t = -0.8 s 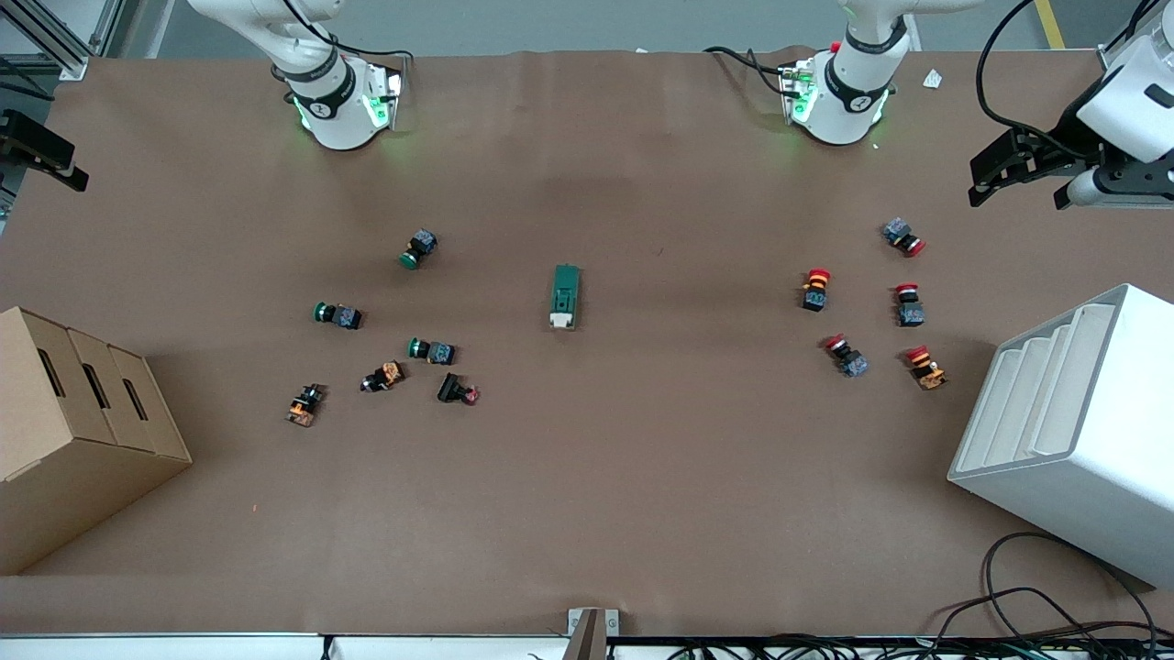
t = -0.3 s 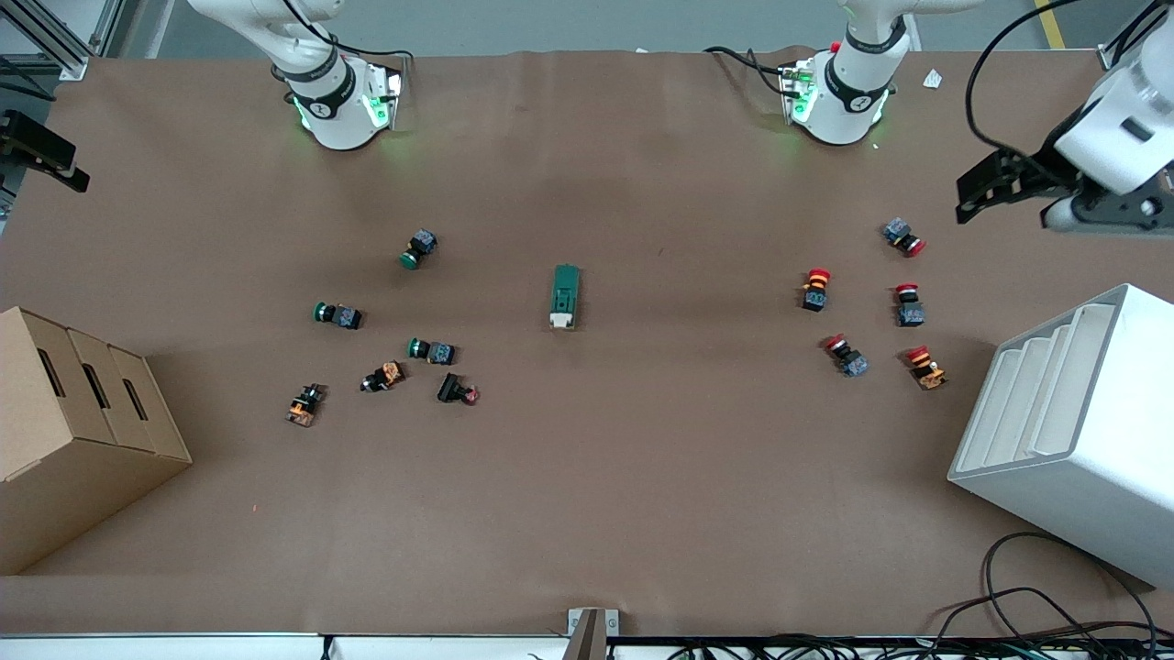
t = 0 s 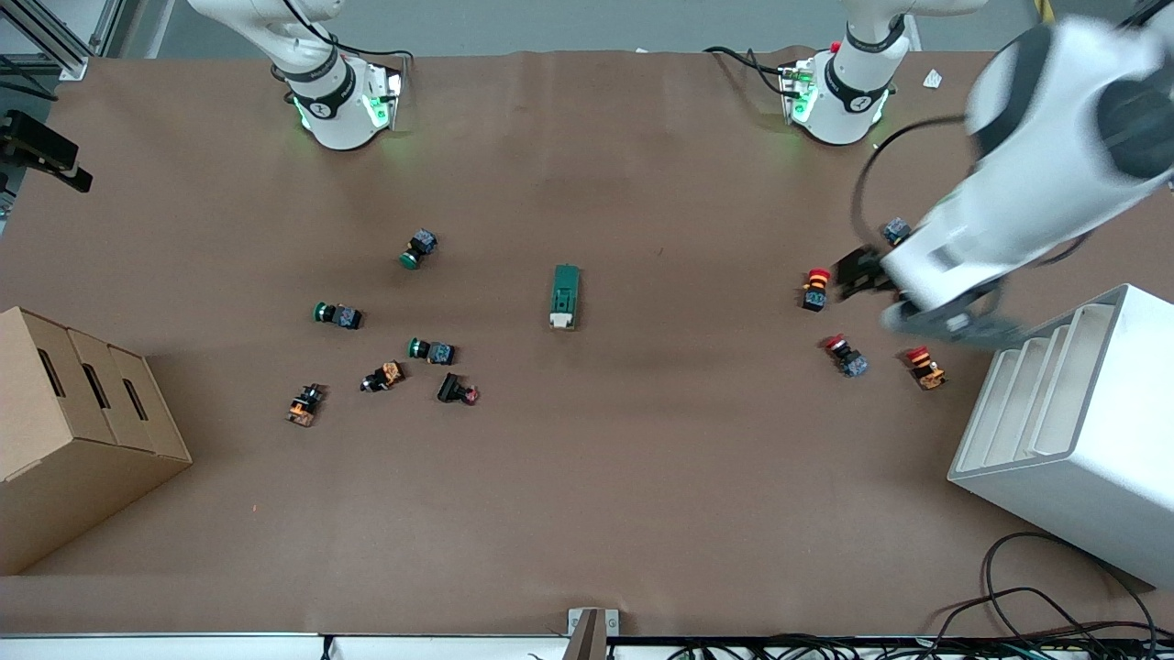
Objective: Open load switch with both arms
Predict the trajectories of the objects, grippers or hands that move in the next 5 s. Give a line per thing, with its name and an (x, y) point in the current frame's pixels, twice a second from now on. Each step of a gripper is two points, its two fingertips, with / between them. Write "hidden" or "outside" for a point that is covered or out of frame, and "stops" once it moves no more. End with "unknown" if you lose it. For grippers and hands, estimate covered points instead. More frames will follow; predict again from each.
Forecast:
robot's left gripper: (840, 297)/(910, 308) (652, 337)/(712, 330) (569, 317)/(619, 302) (541, 299)/(586, 287) (544, 276)/(588, 271) stops
robot's right gripper: (7, 185)/(88, 185) (9, 185)/(88, 185) outside/(78, 184) (40, 221)/(113, 221) (153, 241)/(212, 266) (324, 267)/(362, 315) (456, 303)/(471, 356) (527, 312)/(531, 360) (561, 280)/(565, 325) (552, 253)/(559, 300) (562, 239)/(571, 285)

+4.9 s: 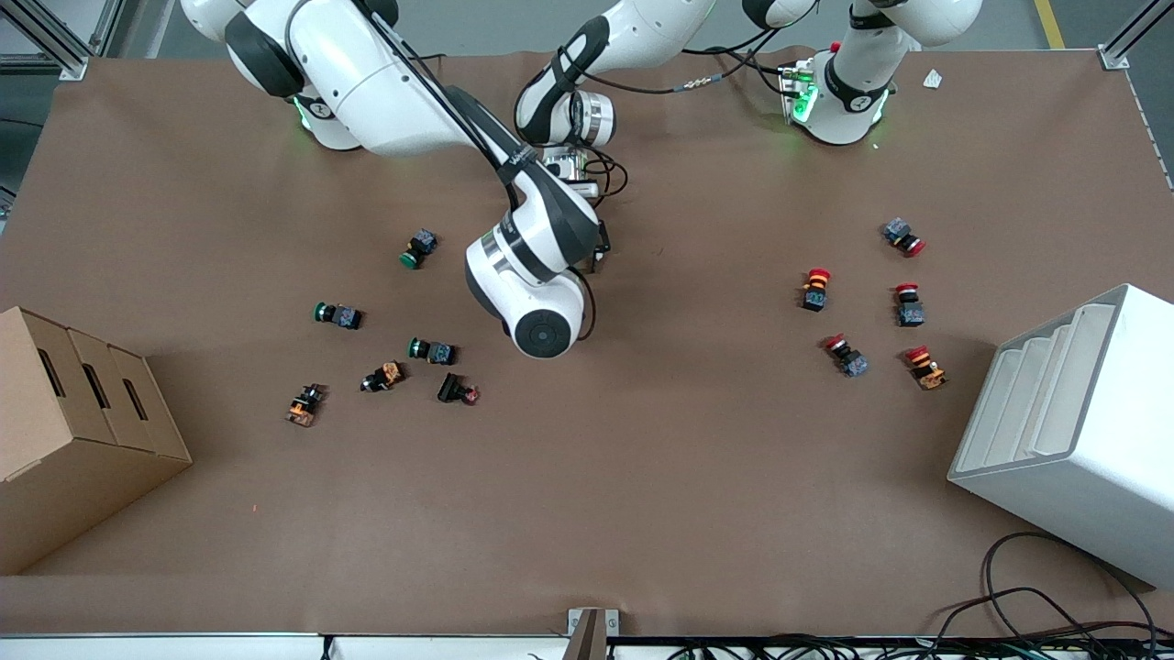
robot's left gripper: (549, 279)/(593, 276) (549, 284)/(593, 281) (549, 284)/(593, 281) (549, 284)/(593, 281) (549, 284)/(593, 281) (534, 283)/(580, 271) (574, 317)/(628, 291) (708, 384)/(769, 352) (872, 341)/(948, 321) (979, 282)/(1062, 270) (996, 244)/(1079, 244)
robot's right gripper: (560, 241)/(568, 288) (559, 233)/(568, 279) (547, 237)/(556, 281) (434, 304)/(462, 347) (286, 375)/(335, 405) (145, 386)/(206, 397) (113, 384)/(180, 391) (69, 374)/(140, 379) (49, 344)/(123, 350) (15, 290)/(94, 296) (3, 270)/(84, 276)

